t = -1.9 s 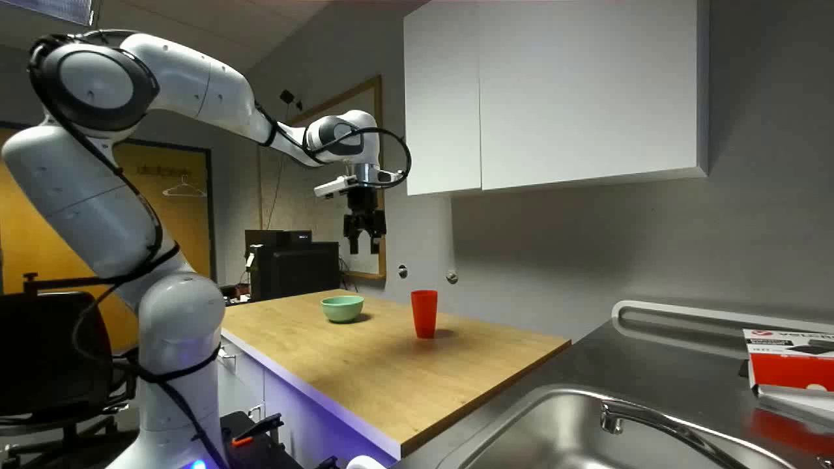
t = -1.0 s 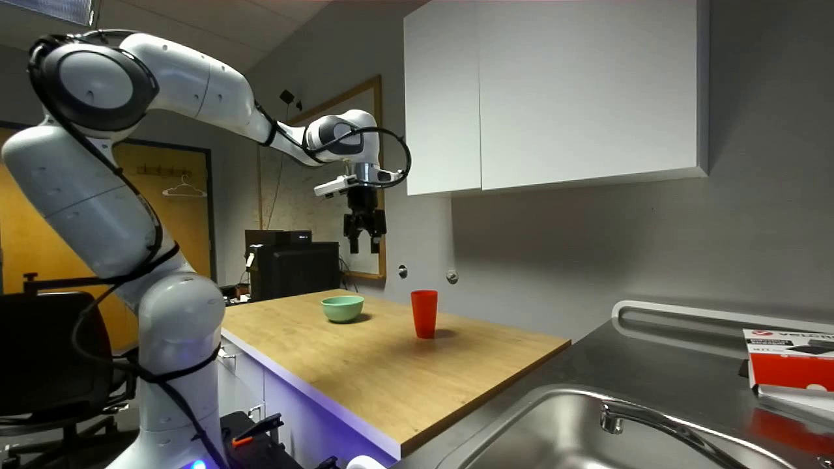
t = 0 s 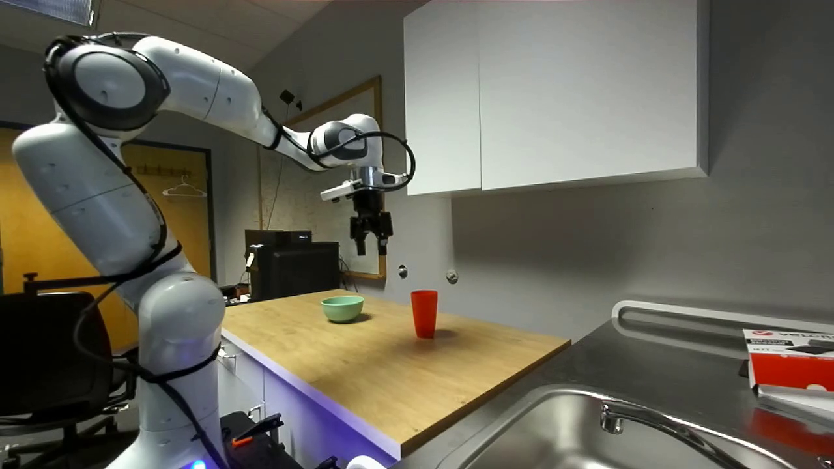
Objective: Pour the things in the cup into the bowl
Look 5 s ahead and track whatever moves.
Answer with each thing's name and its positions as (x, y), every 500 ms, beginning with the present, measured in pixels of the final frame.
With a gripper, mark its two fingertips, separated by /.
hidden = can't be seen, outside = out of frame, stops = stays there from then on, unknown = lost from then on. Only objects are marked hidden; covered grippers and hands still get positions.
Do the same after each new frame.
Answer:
red plastic cup: (425, 314) (425, 314) (425, 314) (425, 314) (425, 314) (425, 314) (424, 314) (428, 315) (423, 303) (408, 277) (388, 270)
gripper: (383, 253)/(363, 254) (403, 253)/(385, 254) (422, 258)/(405, 257) (433, 272)/(416, 270) (440, 286)/(423, 282) (442, 296)/(426, 291) (441, 308)/(431, 304) (437, 308)/(436, 307) (432, 297)/(431, 296) (416, 266)/(415, 266) (395, 258)/(395, 258)

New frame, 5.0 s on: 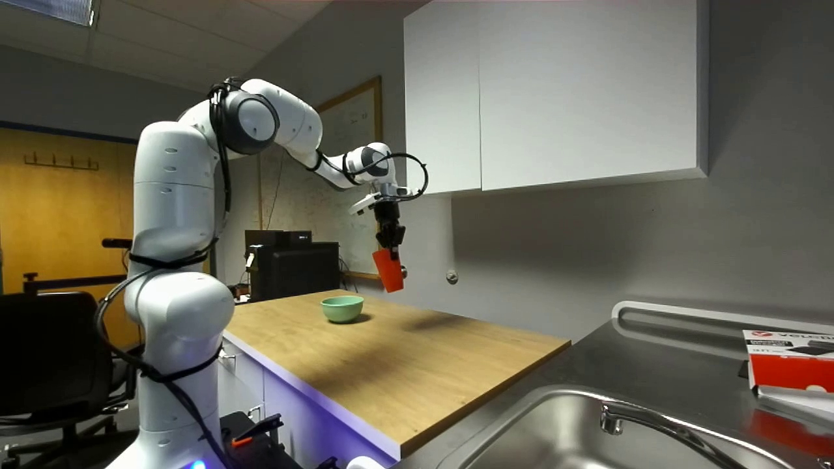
red plastic cup: (388, 270) (372, 279) (364, 277) (361, 276) (368, 288) (372, 293) (368, 285) (364, 283) (360, 280) (361, 276) (363, 272)
gripper: (395, 258)/(395, 258) (376, 268)/(375, 268) (368, 267)/(368, 267) (356, 259)/(356, 260) (366, 276)/(365, 277) (369, 283)/(369, 285) (359, 267)/(359, 268) (353, 261)/(353, 262) (351, 268)/(352, 269) (352, 265)/(352, 266) (354, 260)/(354, 261)

